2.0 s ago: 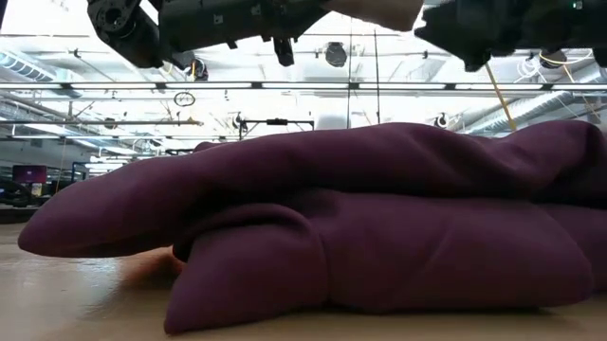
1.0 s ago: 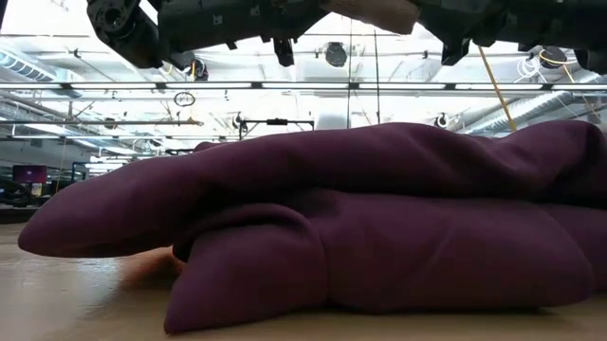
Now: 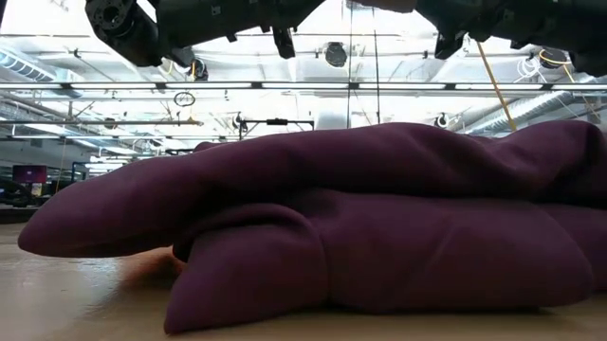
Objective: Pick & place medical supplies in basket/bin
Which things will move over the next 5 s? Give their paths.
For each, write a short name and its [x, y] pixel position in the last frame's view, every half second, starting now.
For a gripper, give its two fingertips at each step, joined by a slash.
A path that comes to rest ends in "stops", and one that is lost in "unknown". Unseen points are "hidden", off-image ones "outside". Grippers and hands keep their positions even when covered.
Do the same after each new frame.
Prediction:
tan bandage roll: [370, 1] [363, 27] [348, 69] [348, 54] [304, 50] [212, 135] hidden hidden hidden hidden hidden
robot's left gripper: outside [319, 33]/[323, 15] [324, 19]/outside [346, 81]/[349, 64] [308, 69]/[306, 65] [218, 138]/[215, 136] [197, 192]/[194, 191] [186, 222]/[182, 222] [200, 219]/[186, 220] [203, 186]/[191, 182] [217, 156]/[207, 147]
robot's right gripper: outside [401, 24]/[399, 26] [385, 62]/[383, 63] [388, 48]/[387, 50] [397, 53]/[389, 63] [401, 50]/[390, 64] [396, 49]/[388, 61] [396, 50]/[388, 62] [398, 53]/[389, 65] stops

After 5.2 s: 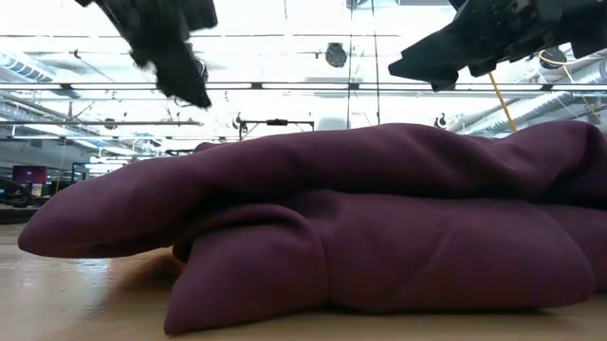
robot's left gripper: [214, 115]/[206, 98] [154, 172]/[138, 151] [169, 208]/[163, 200] [200, 141]/[187, 119] [217, 134]/[210, 114] [228, 120]/[223, 95] [243, 100]/[239, 73] [243, 100]/[239, 73] [246, 101]/[243, 76] [252, 91]/[249, 63] [262, 74]/[265, 42]
robot's right gripper: [401, 59]/[392, 70] [406, 62]/[397, 72] [445, 33]/[430, 44] outside/[538, 22] outside outside [526, 219]/[507, 203] [561, 220]/[538, 205] [563, 205]/[553, 195] [553, 238]/[540, 227] [531, 224]/[527, 222]

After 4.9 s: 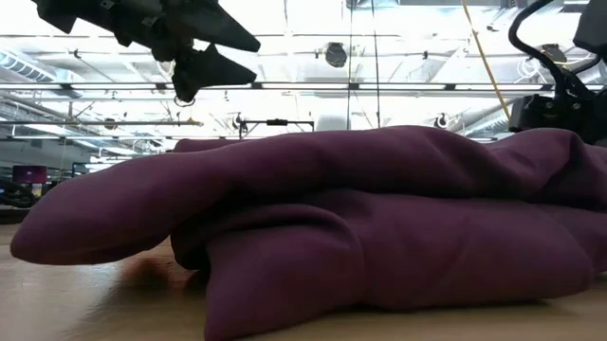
black bandage roll: hidden [416, 94] [393, 54] [389, 43] [383, 26] [371, 8] hidden hidden hidden hidden hidden
robot's left gripper: [259, 78]/[260, 47] [284, 50]/[290, 15] [340, 38]/[353, 8] [370, 33]/[382, 10] [374, 19]/[376, 13] outside outside outside outside outside outside
robot's right gripper: [536, 230]/[529, 226] [447, 133]/[445, 131] [403, 75]/[402, 72] [402, 73]/[401, 71] [405, 71]/[405, 70] [419, 31]/[416, 41] outside/[381, 8] outside/[384, 17] outside/[386, 12] outside outside

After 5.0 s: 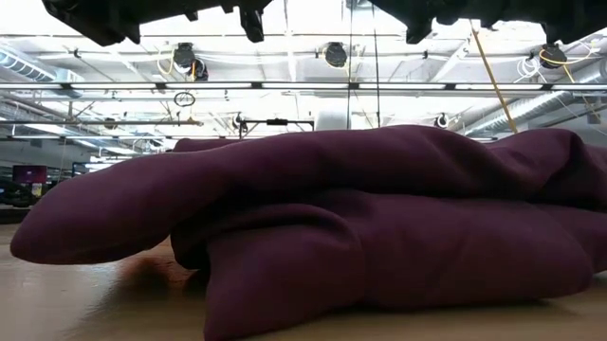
black bandage roll: hidden hidden [347, 0] [338, 11] [337, 19] [337, 19] [337, 20] [337, 23] hidden hidden hidden
robot's left gripper: outside outside outside outside outside [346, 29]/outside [340, 45]/[346, 20] [318, 38]/[318, 33] [229, 94]/[225, 93] [208, 173]/[205, 172] [215, 176]/[204, 175]
robot's right gripper: outside outside outside [367, 10]/[366, 13] [369, 19]/[367, 22] [369, 21]/[367, 24] [369, 19]/[367, 21] [375, 17]/[369, 28] [397, 15]/[385, 33] stops

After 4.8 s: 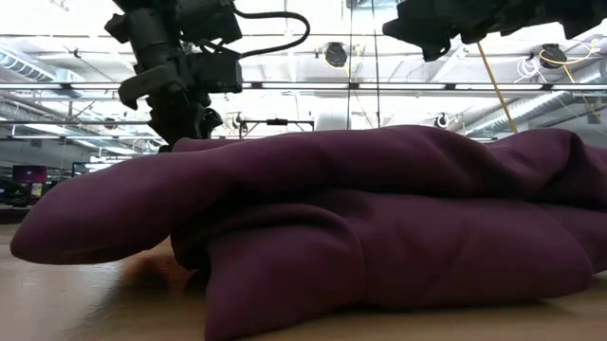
folded purple cloth: [330, 224] [330, 224] [330, 224] [330, 224] [329, 225] [332, 211] [340, 176] [347, 140] [308, 99] [270, 58] [256, 100]
robot's left gripper: [213, 176]/[208, 176] [214, 170]/[201, 170] [223, 61]/[211, 30] [208, 61]/[189, 17] [222, 122]/[190, 78] [244, 237]/[235, 228] [265, 238]/[264, 230] [275, 147]/[270, 111] outside outside outside
robot's right gripper: [396, 15]/[385, 31] [398, 21]/[387, 36] [481, 81]/[471, 110] [532, 123]/[528, 165] [584, 165]/[589, 251] [464, 153]/[479, 235] [417, 156]/[422, 220] [438, 110]/[436, 118] outside outside [266, 67]/[266, 70]

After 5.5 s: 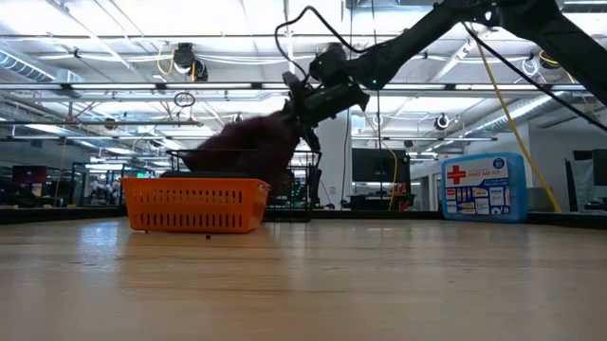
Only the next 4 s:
folded purple cloth: [249, 158] [261, 172] [270, 179] [275, 183] stops
robot's left gripper: outside outside outside outside outside [171, 38]/[161, 11] [165, 55]/[152, 31] [165, 89]/[154, 67] [167, 95]/[156, 74]
robot's right gripper: [270, 122]/[271, 124] [279, 145]/[283, 149] [286, 142]/[297, 152] [293, 113]/[305, 124] [357, 40]/[363, 56] [433, 28]/[435, 48] [458, 38]/[455, 62] [464, 53]/[458, 75] [456, 92]/[449, 113]

